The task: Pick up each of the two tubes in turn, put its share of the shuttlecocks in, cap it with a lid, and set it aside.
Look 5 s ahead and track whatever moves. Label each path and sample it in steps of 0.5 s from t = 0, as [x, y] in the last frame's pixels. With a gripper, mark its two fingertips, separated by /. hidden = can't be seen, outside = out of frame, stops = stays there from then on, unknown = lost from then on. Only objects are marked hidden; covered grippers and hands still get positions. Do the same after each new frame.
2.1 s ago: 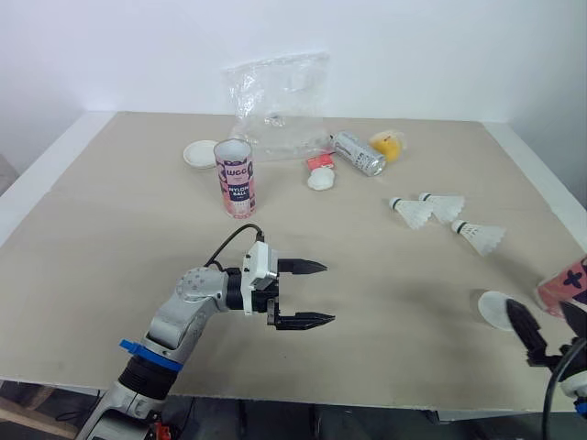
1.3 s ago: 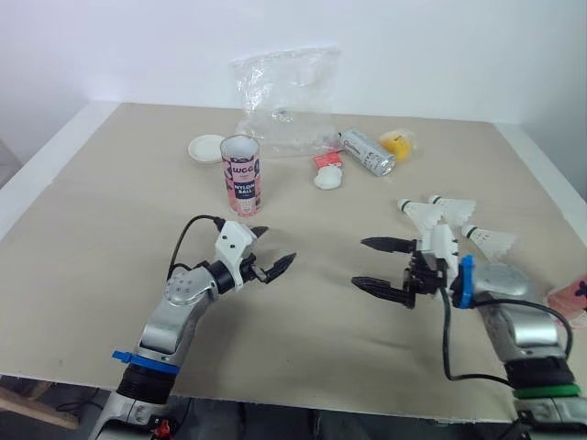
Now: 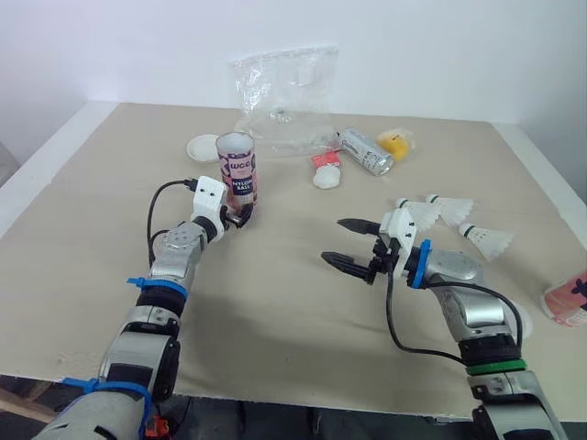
pink nylon ball tube: [238, 172] [239, 172] [237, 171] [261, 192] [287, 221] [300, 243] [307, 254] [309, 256] [311, 257] [312, 257] [312, 252]
white shuttlecock: [420, 214] [420, 214] [420, 214] [420, 214] [420, 214] [420, 214] [420, 214] [420, 214] [417, 212] [413, 208] [397, 206]
left gripper: [220, 195]/[253, 203] [224, 190]/[258, 199] [225, 189]/[256, 196] [251, 208]/[272, 222] [272, 232]/[285, 254] [280, 252]/[286, 276] [283, 261]/[287, 287] [283, 264]/[286, 289] [284, 266]/[288, 292] [286, 267]/[291, 293] [287, 262]/[292, 288]
right gripper: [321, 254]/[337, 222] [320, 258]/[337, 224] [320, 261]/[338, 227] [323, 267]/[342, 231] [333, 273]/[354, 236] [345, 276]/[369, 242] [363, 260]/[390, 234] [383, 231]/[418, 219] [395, 216]/[426, 210] [401, 211]/[421, 205] [390, 217]/[401, 212]

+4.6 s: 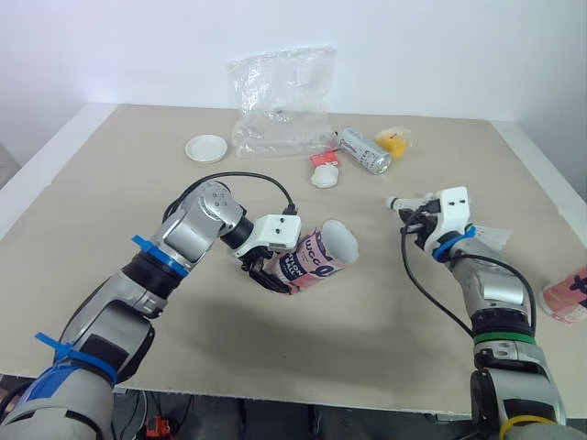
pink nylon ball tube: [312, 257] [312, 251] [312, 246] [313, 246] [313, 246] [315, 246] [316, 247] [316, 247] [316, 247] [316, 246] [319, 244]
white shuttlecock: [411, 207] [393, 205] [372, 208] [334, 231] [327, 236] [329, 237] [330, 238] [330, 238] [330, 238] [329, 237] hidden
white shuttlecock: [486, 239] hidden hidden hidden [481, 235] [485, 236] [486, 236] [485, 236] [491, 230] [463, 202] [395, 197]
left gripper: [286, 267]/[291, 293] [287, 261]/[292, 287] [288, 257]/[293, 281] [289, 257]/[293, 281] [289, 257]/[293, 281] [292, 257]/[296, 282] stops
right gripper: [400, 211]/[417, 206] [388, 218]/[397, 214] [373, 228]/[378, 221] [355, 241]/[363, 199] [433, 238]/[468, 220] [458, 242]/[499, 237] [457, 238]/[497, 234] [456, 234]/[488, 233] [467, 231]/[486, 229] [445, 212]/[454, 208] [384, 216]/[390, 208]

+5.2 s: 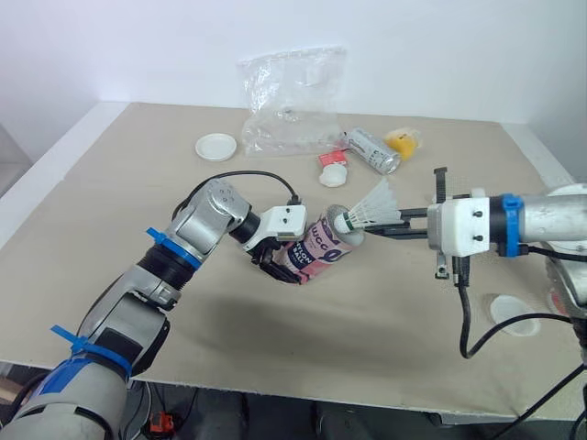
white shuttlecock: [371, 210] [338, 228] [333, 231] [331, 233] [330, 233] [330, 233] [330, 233] [330, 233] [331, 232] hidden hidden
white shuttlecock: hidden hidden [453, 205] [453, 205] [453, 205] [451, 205] [443, 200] [435, 194] [409, 181] [374, 197] [354, 216]
right gripper: [363, 229]/[369, 221] [356, 240]/[351, 215] [425, 204]/[458, 191] [439, 205]/[477, 197] [422, 206]/[459, 203] [412, 203]/[448, 201] [417, 200]/[441, 198] [426, 197]/[436, 196] [413, 196]/[420, 191] [387, 216]/[391, 208] [365, 228]/[368, 220]

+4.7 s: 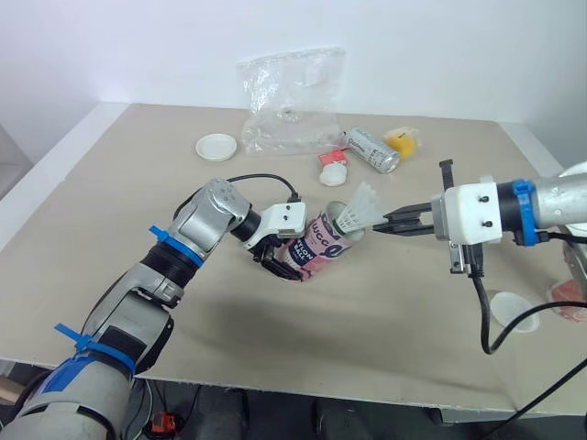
pink nylon ball tube: [323, 241] [324, 241] [325, 241] [325, 242] [321, 242] [317, 242] [317, 241] [320, 240] [320, 243] [320, 247] [336, 254]
white shuttlecock: [358, 212] [351, 219] [344, 226] hidden hidden hidden hidden [333, 230] [328, 231] [322, 233] [338, 241]
left gripper: [299, 253]/[304, 278] [299, 253]/[304, 277] [300, 252]/[304, 277] [300, 253]/[305, 277] [298, 252]/[303, 277] [295, 251]/[300, 276] [295, 251]/[300, 276] [297, 252]/[301, 277] [307, 255]/[312, 281] [320, 259]/[325, 285] [334, 265]/[340, 292]
right gripper: [372, 229]/[376, 221] [361, 227]/[362, 220] [349, 225]/[348, 219] [330, 236]/[328, 231] [310, 248]/[308, 244] [303, 251]/[301, 246] [311, 242]/[308, 237] [325, 227]/[323, 223] [365, 227]/[366, 222] [412, 229]/[415, 225] [460, 277]/[474, 258]

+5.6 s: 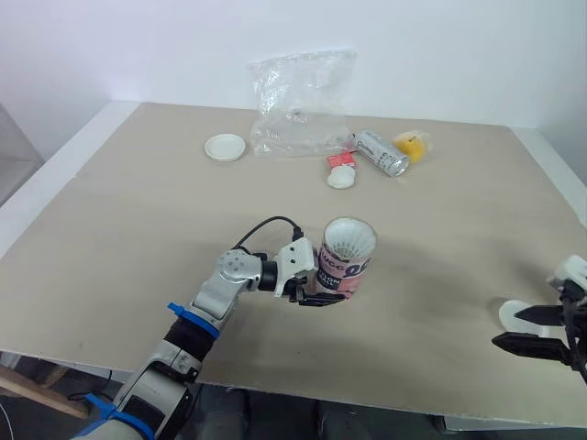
pink nylon ball tube: [345, 258] [349, 263] [352, 266] [352, 266] [351, 265] [355, 265] stops
white shuttlecock: [348, 245] [353, 249] [356, 251] [356, 251] [355, 250] [361, 250] hidden hidden hidden hidden hidden
translucent white round lid: [523, 320] [523, 320] [523, 320] [521, 319] [498, 293] [440, 248] [386, 230] [374, 235] stops
right gripper: [492, 340]/[514, 315] [490, 346]/[512, 319] [490, 347]/[513, 321] [500, 336]/[511, 327] [489, 308]/[495, 302] [443, 269]/[444, 263] [400, 256]/[397, 249] [390, 259]/[386, 253] [389, 261]/[385, 255] [388, 262]/[384, 255] [389, 266]/[382, 256]

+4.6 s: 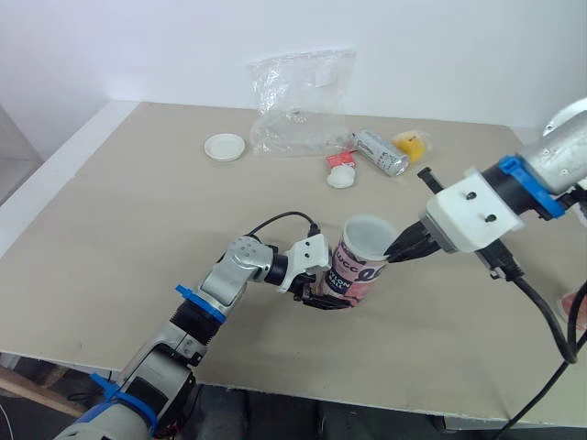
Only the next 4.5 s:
pink nylon ball tube: [358, 264] [358, 264] [358, 263] [357, 262] [355, 263] [354, 263] [354, 263] [357, 262] [351, 261] [343, 259]
translucent white round lid: [371, 237] [371, 237] [370, 237] [368, 238] [366, 239] [364, 240] [364, 240] [369, 239] [362, 238] [351, 237]
left gripper: [347, 277]/[352, 304] [347, 277]/[352, 304] [347, 277]/[351, 304] [346, 276]/[350, 303] [345, 276]/[350, 303] [344, 276]/[349, 303] [345, 276]/[349, 303] [346, 276]/[351, 303] [341, 272]/[346, 303] [333, 266]/[339, 302]
right gripper: [387, 261]/[383, 255] [390, 268]/[382, 256] [384, 265]/[366, 235] [364, 224]/[363, 219] [360, 232]/[359, 226] [355, 239]/[354, 234] [354, 241]/[353, 236] [358, 235]/[358, 230] [363, 250]/[366, 243] [369, 271]/[375, 262]

